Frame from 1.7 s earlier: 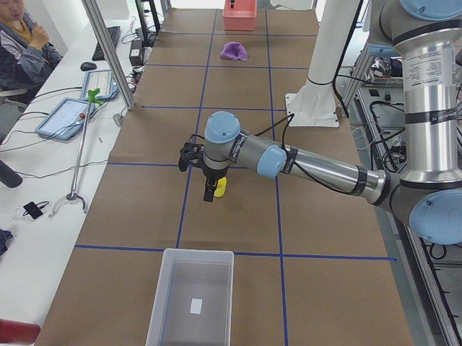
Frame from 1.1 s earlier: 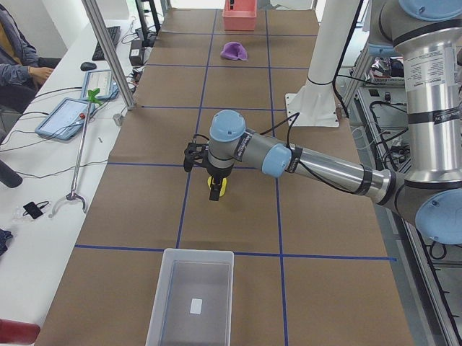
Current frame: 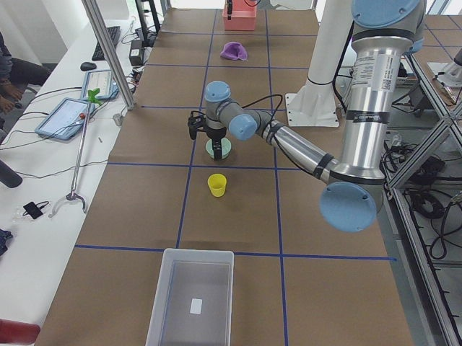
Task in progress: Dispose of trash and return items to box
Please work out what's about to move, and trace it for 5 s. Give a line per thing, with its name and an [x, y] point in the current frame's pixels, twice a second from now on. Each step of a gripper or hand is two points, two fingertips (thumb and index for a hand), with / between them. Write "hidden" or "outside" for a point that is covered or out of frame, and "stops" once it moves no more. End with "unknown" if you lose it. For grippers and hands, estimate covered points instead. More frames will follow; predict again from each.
pale green bowl: [219, 148] [219, 148] [219, 148] [219, 148] [213, 171] [207, 195] [200, 220] hidden hidden [196, 299] [196, 299]
robot's left gripper: [216, 162]/[214, 145] [216, 155]/[213, 141] [218, 162]/[215, 150] [218, 160]/[217, 156] [216, 146]/[216, 145] [201, 161]/[201, 161] [192, 243]/[193, 242] [198, 286]/[198, 285] [195, 297]/[195, 296] [191, 301]/[193, 294] [177, 272]/[179, 245]

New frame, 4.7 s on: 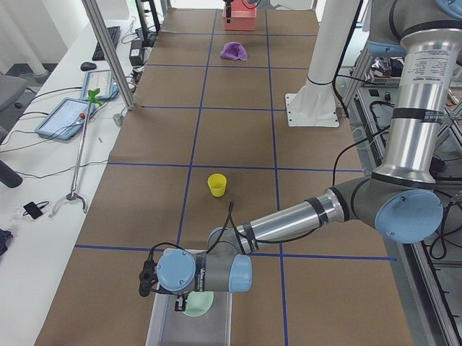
yellow cup: [217, 185] [217, 185] [217, 185] [217, 185] [217, 185] [217, 185] [217, 185] [217, 186] [213, 178] [209, 170] hidden
hand on the left: outside outside outside outside outside outside outside outside outside [9, 46]/[15, 47] [5, 58]/[11, 60]
hand on the right: outside outside outside outside outside outside outside outside outside [3, 36]/[12, 41] [3, 47]/[10, 53]
robot's left gripper: [185, 298]/[188, 281] [180, 248]/[181, 221] [192, 209]/[191, 187] [198, 199]/[197, 178] [204, 194]/[203, 175] [214, 200]/[213, 182] [219, 202]/[218, 186] [220, 198]/[219, 189] [219, 184]/[219, 183] [202, 177]/[202, 176] [190, 211]/[190, 210]
robot's right gripper: [228, 24]/[227, 18] [228, 25]/[227, 19] [228, 36]/[228, 29] [230, 48]/[229, 41] [230, 49]/[230, 46] [228, 42]/[228, 42] [225, 38]/[225, 38] [224, 36]/[224, 35] [224, 39]/[224, 35] [229, 49]/[228, 42] [231, 52]/[231, 47]

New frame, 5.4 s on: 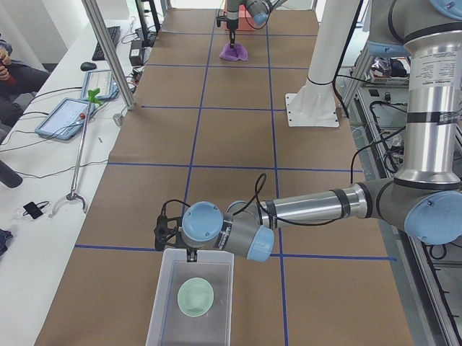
purple cloth: [234, 52] [229, 33] [226, 18] [226, 11] [234, 5] [240, 4] [241, 8] [242, 12] stops
hand on the left: [2, 67]/[7, 69] [2, 64]/[6, 67] [1, 62]/[6, 66] outside [18, 49]/[25, 50] [24, 49]/[31, 49] [34, 48]/[41, 48] [44, 47]/[51, 47] [49, 47]/[56, 48] [43, 41]/[50, 41] [29, 26]/[37, 24]
hand on the right: [3, 56]/[9, 62] outside outside outside [32, 70]/[32, 82] [33, 64]/[36, 74] [36, 55]/[43, 60] [39, 46]/[50, 46] [40, 41]/[51, 38] [42, 42]/[51, 41] [48, 49]/[55, 50]
robot's left gripper: [189, 251]/[189, 250] [184, 296]/[184, 296] [183, 324]/[184, 323] [189, 339]/[189, 338] [201, 345]/[201, 345] outside outside/[202, 334] [185, 317]/[180, 299] [183, 253]/[181, 232] [200, 213]/[203, 192] [204, 208]/[206, 185]
robot's right gripper: [232, 48]/[232, 48] [227, 30]/[227, 30] [225, 8]/[225, 8] outside outside outside outside outside outside outside [232, 5]/outside

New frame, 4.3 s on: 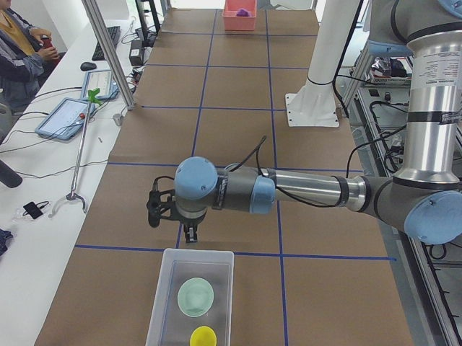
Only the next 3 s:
hand on the left: [49, 48]/[56, 48] [35, 32]/[42, 32] [22, 17]/[29, 15] [12, 6]/[20, 3] stops
hand on the right: [40, 40]/[50, 37] [45, 46]/[53, 46] [51, 52]/[57, 56] [55, 57]/[59, 63] stops
robot's left gripper: [197, 223]/[198, 201] [203, 208]/[205, 187] [204, 209]/[207, 185] [207, 212]/[210, 188] stops
robot's right gripper: outside [233, 1]/outside [231, 9]/[230, 3] stops

